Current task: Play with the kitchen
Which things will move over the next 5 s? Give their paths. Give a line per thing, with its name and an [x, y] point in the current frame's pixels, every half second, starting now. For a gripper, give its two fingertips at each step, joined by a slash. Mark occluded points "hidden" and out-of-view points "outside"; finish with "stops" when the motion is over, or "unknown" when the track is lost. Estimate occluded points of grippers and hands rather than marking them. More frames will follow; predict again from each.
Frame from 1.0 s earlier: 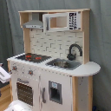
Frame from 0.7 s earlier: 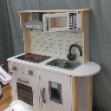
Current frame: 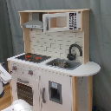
gripper: [4, 64]/[11, 71] [4, 63]/[10, 70] [7, 65]/[13, 73] [9, 64]/[15, 72] [11, 64]/[16, 72] [14, 67]/[16, 70] [14, 68]/[14, 68] stops

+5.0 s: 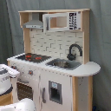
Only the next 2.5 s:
gripper: [14, 68]/[14, 68] [14, 68]/[14, 68] [14, 68]/[15, 68] [10, 67]/[17, 69] [8, 69]/[15, 71] [6, 70]/[13, 73]

